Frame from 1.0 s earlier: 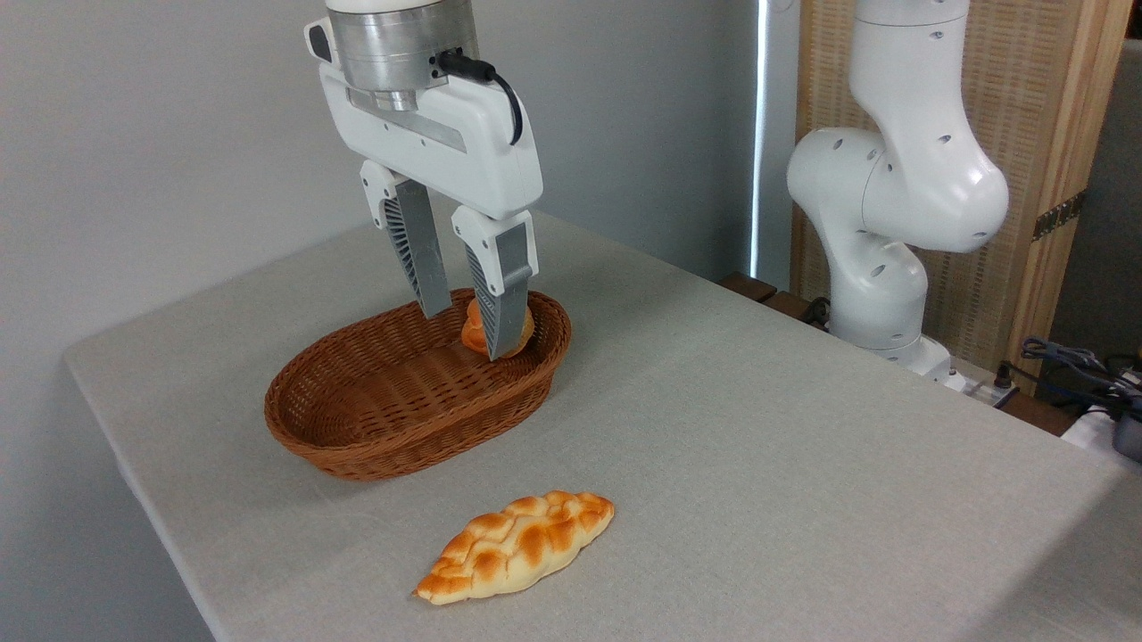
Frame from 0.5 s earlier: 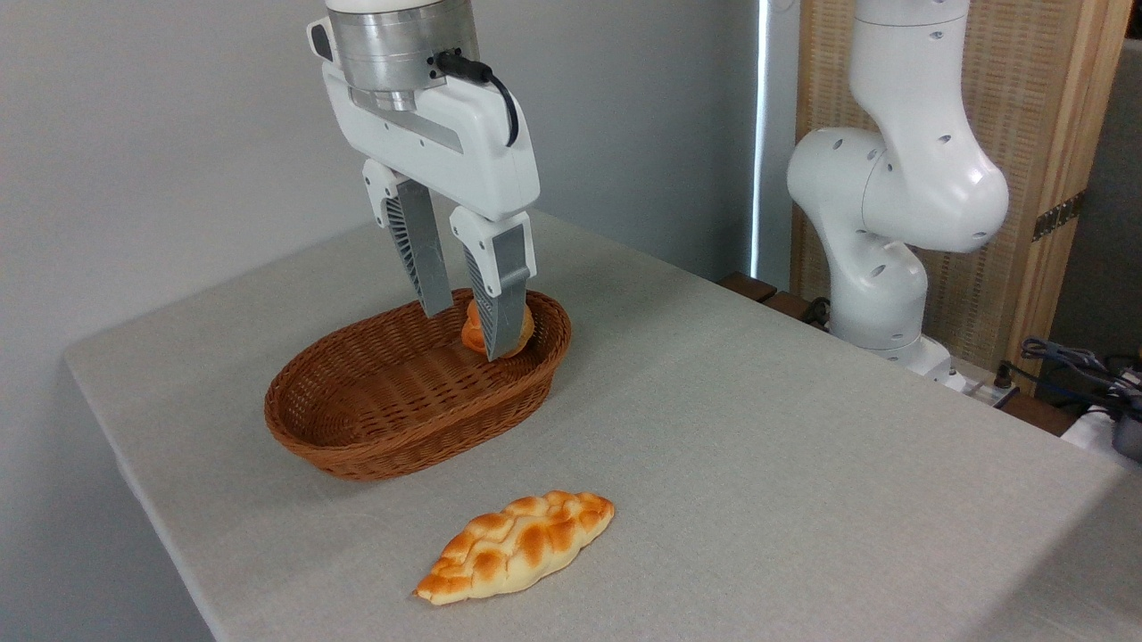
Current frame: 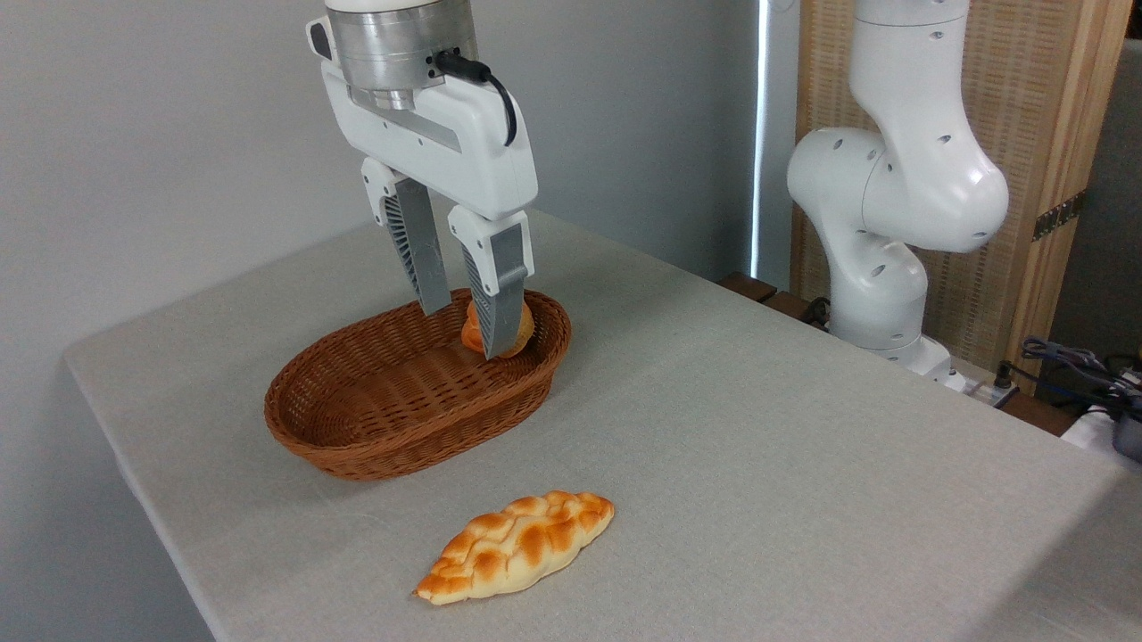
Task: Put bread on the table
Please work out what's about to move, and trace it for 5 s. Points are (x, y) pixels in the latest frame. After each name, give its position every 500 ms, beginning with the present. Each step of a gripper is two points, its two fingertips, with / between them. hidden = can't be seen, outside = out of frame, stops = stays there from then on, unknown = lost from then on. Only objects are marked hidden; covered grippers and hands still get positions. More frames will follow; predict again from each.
round orange bread roll: (498, 321) (498, 321) (498, 321) (498, 321) (498, 321) (498, 321) (500, 323) (442, 314) (513, 332) (581, 381) (606, 411)
robot gripper: (432, 314)/(491, 358) (436, 301)/(487, 343) (440, 288)/(484, 328) (453, 297)/(494, 334) (468, 312)/(507, 346) (468, 314)/(507, 348) (484, 328)/(498, 339) (423, 315)/(437, 324) (489, 332)/(505, 342) (555, 383)/(571, 395) (577, 413)/(596, 428)

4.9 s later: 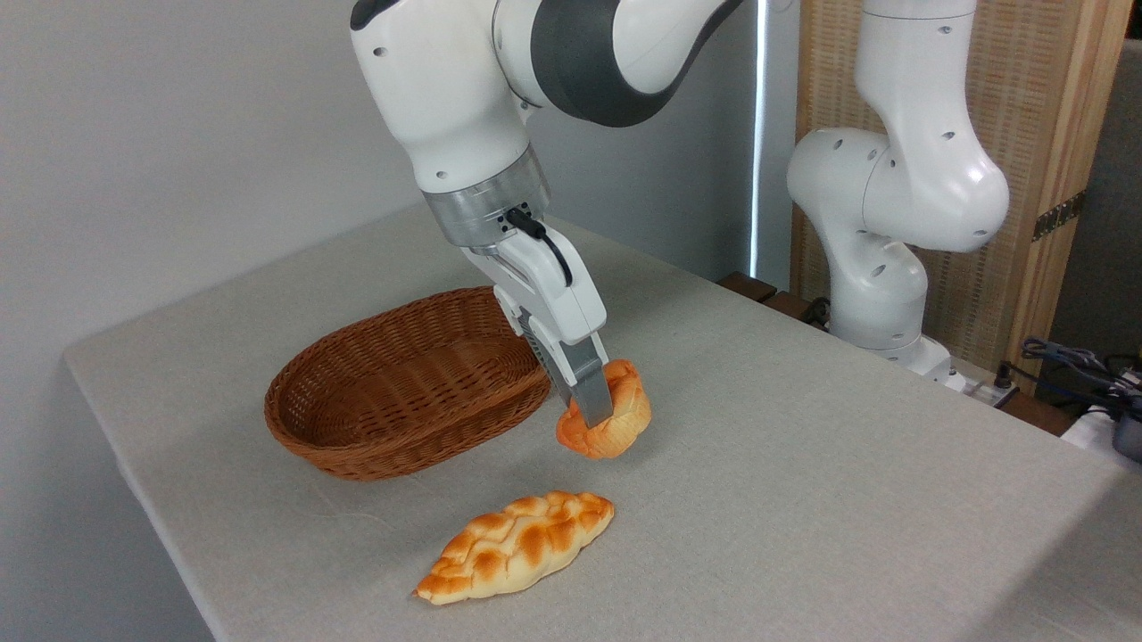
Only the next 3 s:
round orange bread roll: (605, 410) (610, 416) (649, 476) stops
robot gripper: (578, 414)/(594, 426) (575, 408)/(605, 435) (555, 394)/(603, 440) (473, 353)/(530, 398) (391, 312)/(457, 355) (410, 306)/(471, 351) (425, 301)/(482, 348)

